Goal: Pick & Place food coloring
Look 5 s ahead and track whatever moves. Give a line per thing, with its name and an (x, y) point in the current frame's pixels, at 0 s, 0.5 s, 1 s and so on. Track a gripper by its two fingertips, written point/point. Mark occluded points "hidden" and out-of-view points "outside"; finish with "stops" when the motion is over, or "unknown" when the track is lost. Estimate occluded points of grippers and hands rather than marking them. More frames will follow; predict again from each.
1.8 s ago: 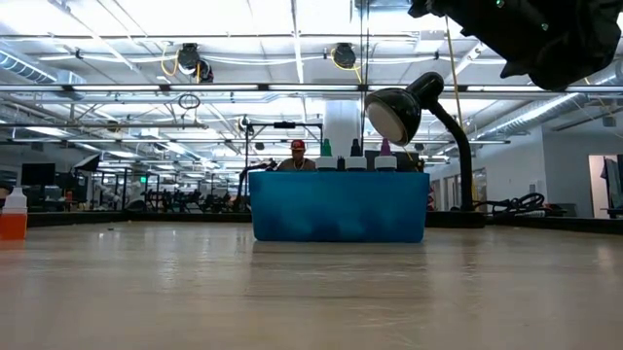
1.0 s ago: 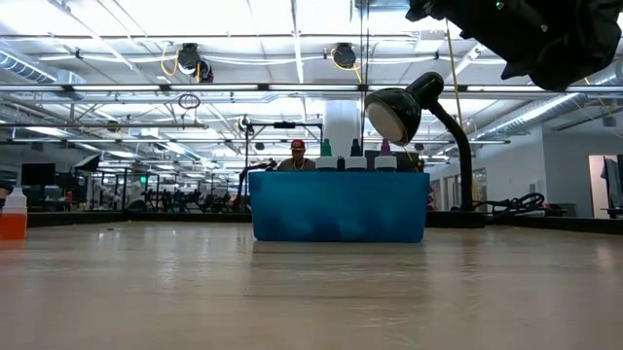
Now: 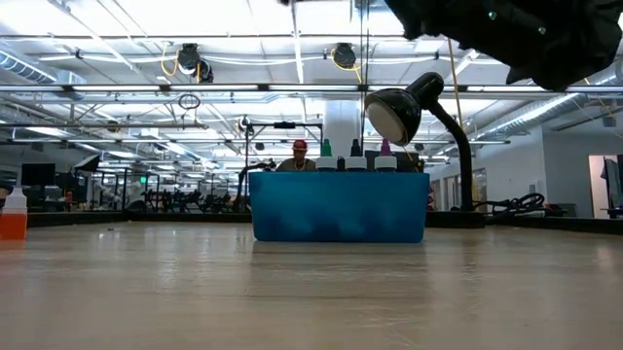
blue plastic bin: (339, 206) (339, 206) (339, 206) (339, 206) (339, 206) (339, 206) (343, 206) (349, 206) stops
yellow food coloring bottle: hidden (337, 79) (380, 132) (383, 161) (375, 186) hidden hidden hidden hidden hidden hidden
robot's left gripper: outside (345, 69)/(346, 66) (391, 142)/(392, 141) (394, 166)/(395, 166) (387, 178)/(388, 178) (387, 206)/(388, 207) (385, 217)/(386, 217) (387, 195)/(390, 192) (370, 97)/(367, 84) (235, 76)/(235, 65) (38, 164)/(46, 161)
robot's right gripper: outside outside/(393, 3) outside/(391, 12) (390, 7)/(389, 19) outside outside outside outside outside outside/(417, 7) (435, 12)/(430, 24)

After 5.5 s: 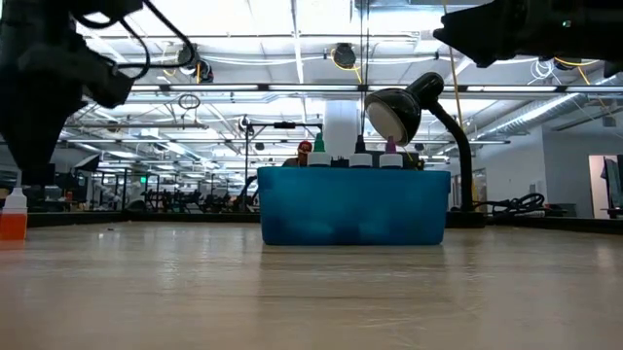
orange food coloring bottle: (15, 210) (15, 210) (15, 210) (15, 210) (23, 207) (45, 199) (66, 191) (154, 132) (287, 94) (316, 156) hidden
robot's left gripper: (30, 174)/(39, 173) (14, 203)/(26, 208) (17, 227)/(29, 235) outside/(8, 247) (8, 236)/(16, 247) (13, 237)/(19, 248) (18, 240)/(20, 244) (174, 146)/(175, 145) (319, 117)/(320, 114) (317, 207)/(317, 207) (319, 219)/(319, 219)

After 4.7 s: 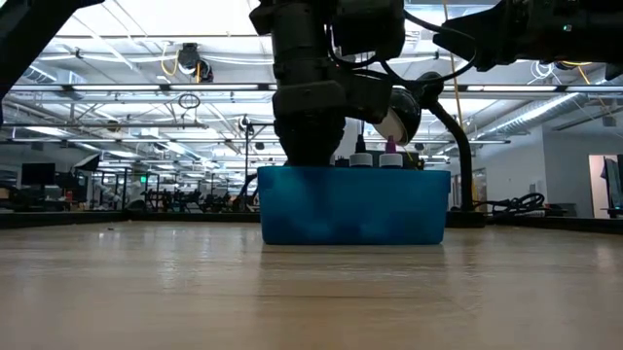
blue plastic bin: (353, 206) (350, 206) (350, 206) (352, 206) (348, 206) (332, 205) (325, 205) stops
green-capped bottle: hidden hidden (325, 189) (325, 189) hidden (313, 154) hidden hidden hidden hidden hidden
black-capped bottle: (360, 188) (369, 189) (369, 189) (367, 188) (360, 186) (347, 186) stops
purple-capped bottle: (390, 188) (398, 189) (398, 189) (396, 188) (388, 187) (374, 187) stops
robot's left gripper: (317, 217)/(318, 217) (322, 219)/(323, 220) (300, 221)/(300, 220) (301, 220)/(300, 219) (316, 232)/(315, 230) (319, 206)/(319, 198) (268, 59)/(267, 54) (64, 134)/(64, 132) outside outside outside

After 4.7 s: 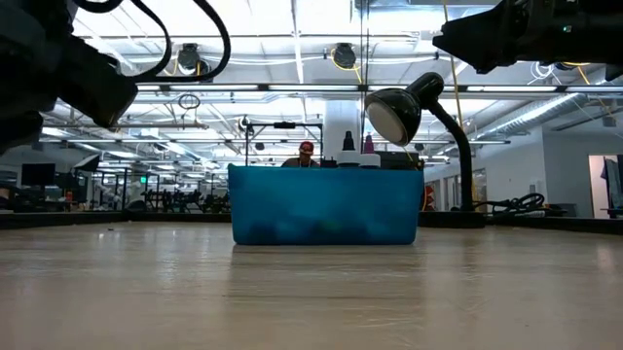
red food coloring bottle: hidden hidden hidden hidden (101, 160) (212, 117) hidden hidden hidden hidden hidden
robot's left gripper: outside outside outside outside outside (256, 101)/(256, 96) (263, 218)/(262, 217) (257, 254)/(255, 254) (270, 210)/(270, 203) (299, 75)/(296, 59) (208, 45)/(203, 32)
robot's right gripper: (441, 24)/(435, 37) (441, 25)/(435, 38) (441, 25)/(435, 38) (441, 25)/(435, 38) (441, 26)/(435, 39) (441, 28)/(435, 40) (441, 32)/(435, 44) (441, 33)/(434, 45) (440, 33)/(434, 45) (441, 31)/(435, 43) (464, 27)/(455, 41)

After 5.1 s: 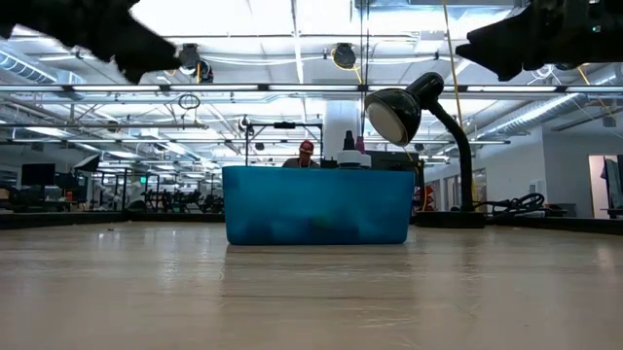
robot's left gripper: (190, 60)/(184, 48) (147, 87)/(139, 76) (144, 96)/(135, 85) (159, 87)/(153, 75) stops
robot's right gripper: (467, 32)/(458, 45) (471, 52)/(467, 65) (503, 46)/(484, 63) (533, 27)/(500, 50) stops

